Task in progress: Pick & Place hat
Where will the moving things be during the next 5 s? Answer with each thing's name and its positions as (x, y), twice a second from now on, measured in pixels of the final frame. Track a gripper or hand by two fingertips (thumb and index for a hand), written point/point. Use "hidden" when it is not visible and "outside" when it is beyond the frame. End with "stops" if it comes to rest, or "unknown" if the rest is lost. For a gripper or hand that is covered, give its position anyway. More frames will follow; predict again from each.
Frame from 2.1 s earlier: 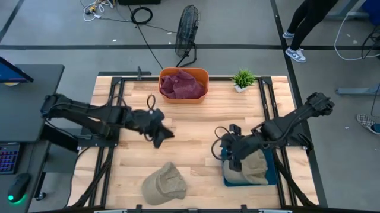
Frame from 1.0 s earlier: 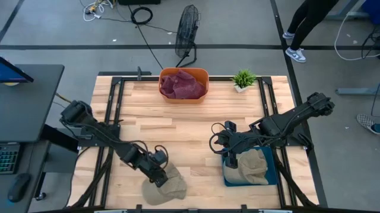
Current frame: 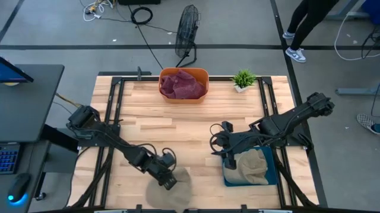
beige baseball cap: (169, 188) (177, 181) (185, 173) (194, 167) (204, 164) (223, 162) (253, 162) (250, 168) (249, 171) stops
robot's left gripper: (172, 176)/(173, 177) (195, 153)/(196, 154) (197, 151)/(197, 152) (196, 148)/(197, 151) (197, 145)/(200, 151) (194, 138)/(198, 145) (194, 127)/(199, 133) (194, 126)/(199, 132) (194, 122)/(199, 127) stops
robot's right gripper: (212, 153)/(212, 144) (198, 156)/(198, 147) (197, 152)/(196, 144) (198, 149)/(198, 148) (208, 148)/(207, 147) (226, 145)/(226, 144) (256, 144)/(255, 143) (253, 158)/(253, 157) (254, 159)/(253, 154) (257, 168)/(254, 163) (252, 168)/(252, 168)

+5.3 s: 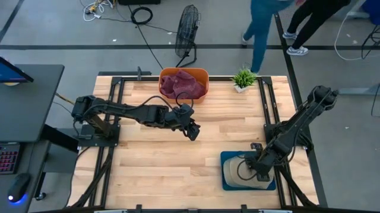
robot's left gripper: (195, 121)/(200, 126) (188, 116)/(192, 121) (166, 107)/(167, 111) (156, 107)/(156, 107) (151, 105)/(151, 105) (141, 97)/(141, 98) (144, 100)/(144, 100) (149, 105)/(149, 105) (151, 110)/(151, 110) stops
robot's right gripper: (251, 168)/(251, 168) (258, 170)/(257, 167) (254, 141)/(254, 140) (251, 126)/(251, 125) (251, 117)/(251, 117) (254, 113)/(254, 113) (249, 116)/(249, 116) (246, 119)/(246, 119) (241, 122)/(241, 122) (240, 125)/(240, 125) (241, 121)/(241, 121)

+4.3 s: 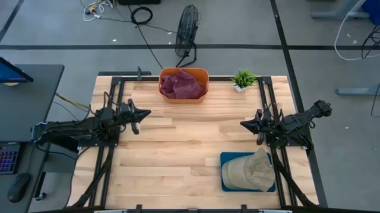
human hand: outside outside outside outside outside (25, 197)/(12, 188) (25, 195)/(16, 182) stops

